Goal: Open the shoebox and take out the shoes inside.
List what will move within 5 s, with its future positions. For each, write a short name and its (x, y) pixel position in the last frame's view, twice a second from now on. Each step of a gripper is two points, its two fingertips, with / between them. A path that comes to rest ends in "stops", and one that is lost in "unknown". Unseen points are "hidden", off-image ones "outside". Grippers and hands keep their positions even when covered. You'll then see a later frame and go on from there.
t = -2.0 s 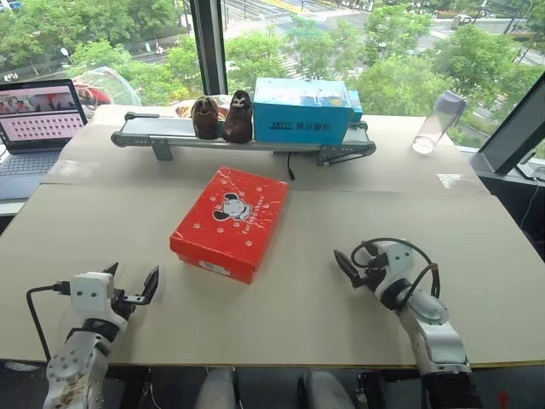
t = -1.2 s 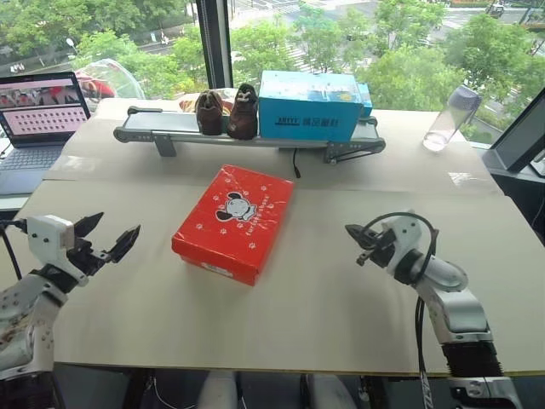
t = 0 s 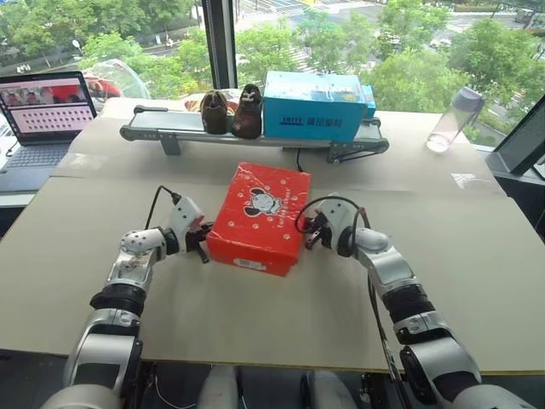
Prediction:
red shoebox: (259, 219) (311, 245) (316, 259) (319, 263) (309, 258) (294, 247) (266, 263) (255, 261) (255, 260) (261, 260) (268, 267)
grey sneaker with white sole: hidden hidden hidden hidden hidden (313, 253) (314, 252) (307, 250) (307, 248) (311, 245) (316, 239)
grey sneaker with white sole: hidden hidden hidden hidden hidden (278, 266) (277, 262) (267, 261) (268, 260) (274, 259) (282, 258)
left gripper: (217, 223)/(218, 228) (261, 251)/(263, 255) (264, 267)/(265, 270) (222, 231)/(223, 234) (214, 211)/(215, 215) (183, 170)/(184, 174) (154, 160)/(156, 166) (214, 210)/(215, 214) (227, 215)/(227, 218) (227, 218)/(227, 222) (227, 219)/(227, 223)
right gripper: (301, 225)/(304, 222) (347, 240)/(349, 237) (357, 253)/(359, 250) (381, 240)/(381, 238) (347, 259)/(347, 255) (269, 177)/(269, 173) (209, 191)/(210, 188) (273, 202)/(275, 199) (293, 227)/(316, 210) (291, 223)/(315, 210) (288, 224)/(304, 208)

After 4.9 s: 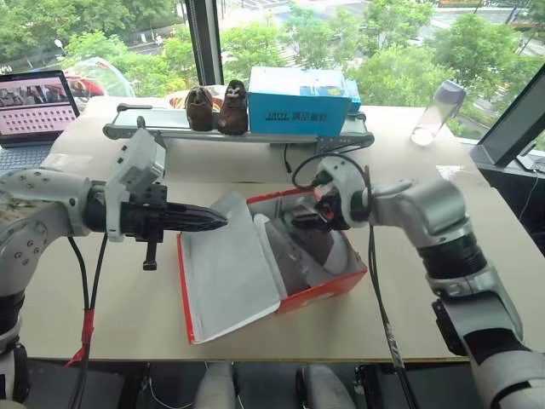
grey sneaker with white sole: (317, 239) (315, 235) (313, 232) (310, 205) (313, 189) (304, 198) (301, 202) (298, 202) (320, 198) (376, 188) (419, 203)
left gripper: (227, 220)/(227, 223) (227, 218)/(227, 221) (226, 215)/(226, 218) (232, 212)/(232, 215) (235, 211)/(235, 214) (236, 210)/(236, 213) (237, 210)/(237, 213) (234, 212)/(234, 215) (234, 213)/(234, 216) (241, 215)/(241, 218) (250, 217)/(250, 220)
right gripper: (290, 223)/(306, 207) (284, 225)/(296, 210) (286, 223)/(294, 214) (289, 177)/(292, 172) (306, 155)/(307, 151) (304, 167)/(305, 164) (305, 181)/(307, 178) (290, 175)/(293, 170) (307, 171)/(311, 166) (374, 162)/(377, 157) (421, 178)/(422, 173)

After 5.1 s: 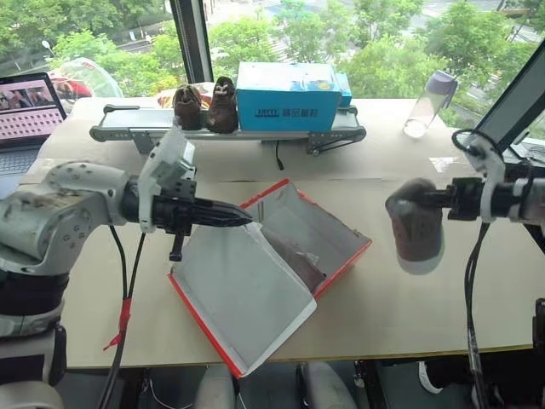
red shoebox: (267, 274) (268, 274) (263, 274) (269, 273) (273, 273) (258, 270) (242, 266) (245, 254) (248, 255) (252, 275) (252, 275)
grey sneaker with white sole: (417, 226) (419, 238) (415, 242) (422, 246) (427, 250) (421, 247) (413, 244) (418, 246) (421, 247) stops
grey sneaker with white sole: (287, 261) (288, 261) (282, 260) (289, 259) (294, 259) (277, 257) (260, 253) (262, 226) (269, 206) (294, 176) (369, 174)
right gripper: (413, 201)/(414, 197) (406, 203)/(413, 194) (368, 176)/(388, 154) (340, 227)/(354, 210) (319, 270)/(329, 256) (300, 284)/(305, 270) (278, 267)/(283, 260) (271, 228)/(274, 223) (270, 191)/(272, 187) (297, 154)/(299, 150) (370, 159)/(373, 155)

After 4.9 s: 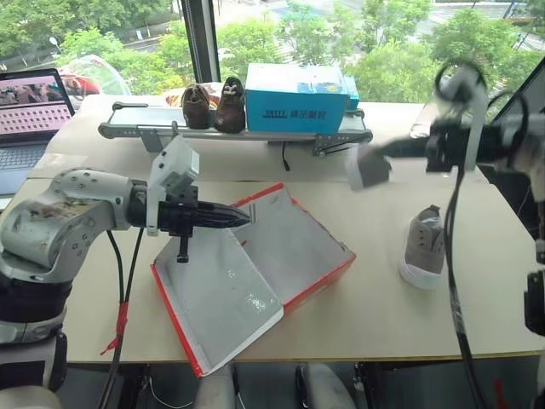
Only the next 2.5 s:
grey sneaker with white sole: (423, 247) (425, 248) (427, 249) (420, 248) (414, 248) (408, 245)
grey sneaker with white sole: (369, 167) (370, 203) (371, 224) (365, 224) (360, 224) (355, 222)
left gripper: (250, 217)/(250, 221) (250, 218)/(250, 222) (237, 221)/(237, 224) (188, 242)/(190, 245) (138, 264)/(142, 266) (129, 279)/(132, 280)
right gripper: (371, 153)/(373, 150) (364, 182)/(371, 174) (365, 203)/(378, 190) (369, 231)/(378, 223) (374, 259)/(378, 255) (371, 272)/(374, 270)

